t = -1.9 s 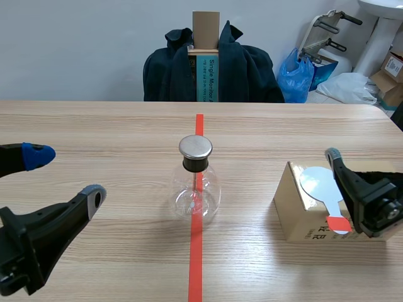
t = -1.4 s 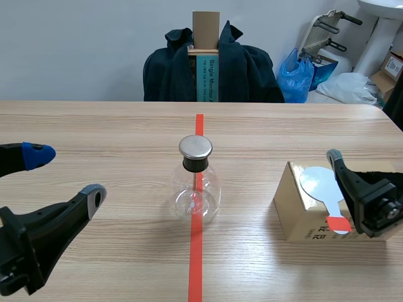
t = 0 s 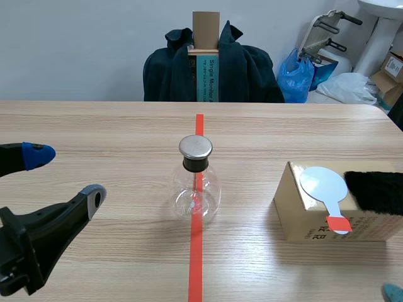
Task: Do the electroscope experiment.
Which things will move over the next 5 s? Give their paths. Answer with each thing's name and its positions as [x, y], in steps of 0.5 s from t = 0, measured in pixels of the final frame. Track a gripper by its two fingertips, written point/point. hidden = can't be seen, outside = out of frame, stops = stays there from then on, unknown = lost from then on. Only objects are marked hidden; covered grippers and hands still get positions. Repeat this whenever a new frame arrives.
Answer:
white paddle with red tape: [327, 195] [327, 195] [327, 195] [327, 195] [329, 190] [328, 187] [335, 164] [402, 53] hidden hidden hidden
robot's left gripper: [48, 155]/[93, 185] [49, 157]/[93, 189] [54, 161]/[88, 186] [54, 161]/[88, 186] [54, 161]/[88, 186] [54, 161]/[88, 186] [64, 174]/[78, 185] [55, 177]/[55, 177] [89, 202]/[89, 202] [144, 205]/[144, 205] [158, 197]/[158, 197]
robot's right gripper: [391, 298]/outside [351, 278]/[378, 222] [332, 238]/[362, 186] [324, 235]/[352, 183] [332, 224]/[346, 197] [341, 211]/[341, 210] [345, 199]/[345, 198] outside outside outside outside

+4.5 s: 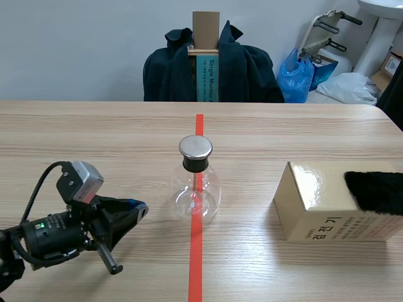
white paddle with red tape: hidden hidden hidden [268, 88] [251, 114] [236, 127] [215, 136] [211, 138] [237, 128] [225, 134] [214, 139]
robot's left gripper: [144, 205]/[144, 205] [158, 197]/[158, 197] stops
robot's right gripper: outside outside [345, 72]/[345, 71] [281, 107]/[282, 107] [258, 132]/[259, 132] [256, 146]/[256, 145] [234, 158]/[234, 157] [231, 160]/[231, 159] [254, 148]/[254, 147] [267, 143]/[268, 142] [244, 154]/[244, 153]

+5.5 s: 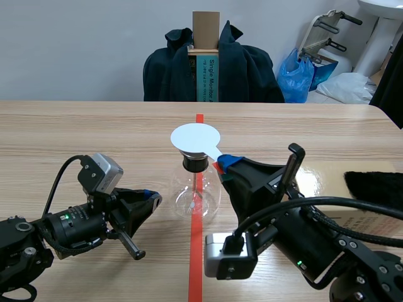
white paddle with red tape: [202, 145] [217, 138] [258, 128] [311, 21] hidden hidden hidden [402, 169] [396, 188] [395, 193] [390, 194]
robot's left gripper: [156, 196]/[156, 196] [156, 196]/[156, 196] [156, 196]/[156, 196] [156, 196]/[156, 196] [153, 196]/[153, 196] [86, 174]/[94, 183] [45, 180]/[82, 237] [40, 168]/[83, 228] [38, 166]/[82, 225] [38, 166]/[82, 225] [39, 168]/[83, 229]
robot's right gripper: [221, 166]/[221, 165] [234, 159]/[234, 158] [269, 148]/[269, 147] [306, 71]/[306, 70] outside outside outside outside outside [399, 225]/[399, 224] outside

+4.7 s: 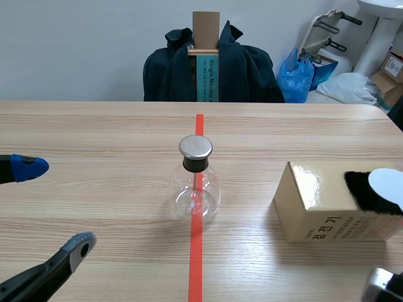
white paddle with red tape: [399, 194] [385, 194] [397, 194] [382, 195] [382, 195] [388, 187] [393, 169] [396, 157] hidden hidden hidden
robot's left gripper: [39, 168]/[83, 229] [39, 168]/[83, 229] [39, 168]/[83, 229] [39, 168]/[83, 229] [39, 168]/[83, 229] [39, 168]/[83, 229] [39, 167]/[83, 228] [44, 178]/[81, 230] [42, 185]/[42, 185] [64, 190]/[64, 190] [122, 200]/[122, 200]
robot's right gripper: outside [399, 224]/[400, 223] outside outside [398, 225]/[398, 225] [392, 226]/[392, 225] [392, 226]/[392, 225] outside outside outside outside

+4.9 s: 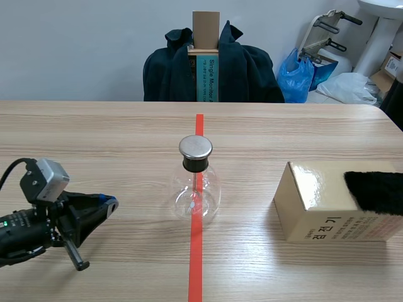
white paddle with red tape: hidden hidden [276, 30] [253, 83] [233, 119] [219, 131] [205, 142] [230, 135] [245, 130] [228, 135] [204, 144]
robot's left gripper: [114, 201]/[114, 201] [148, 209]/[148, 209] [154, 201]/[154, 201] stops
robot's right gripper: outside outside [284, 64]/[284, 63] [255, 115]/[256, 114] [252, 141]/[253, 141] [245, 155]/[245, 154] [225, 165]/[225, 164] [241, 157]/[242, 156] [259, 151]/[259, 150] [241, 157]/[241, 156] [223, 168]/[223, 167]

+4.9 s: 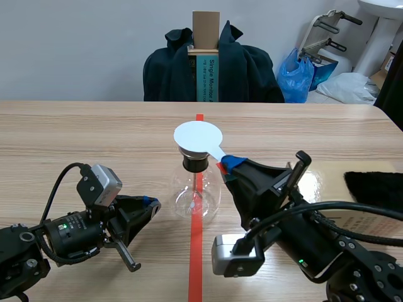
white paddle with red tape: [205, 143] [201, 146] [225, 139] [248, 131] [235, 133] [218, 138] stops
robot's right gripper: [224, 167]/[224, 166] [222, 168]/[222, 168] [240, 158]/[240, 157] [263, 150]/[263, 149] [249, 154]/[250, 153] [233, 161]/[233, 160] stops

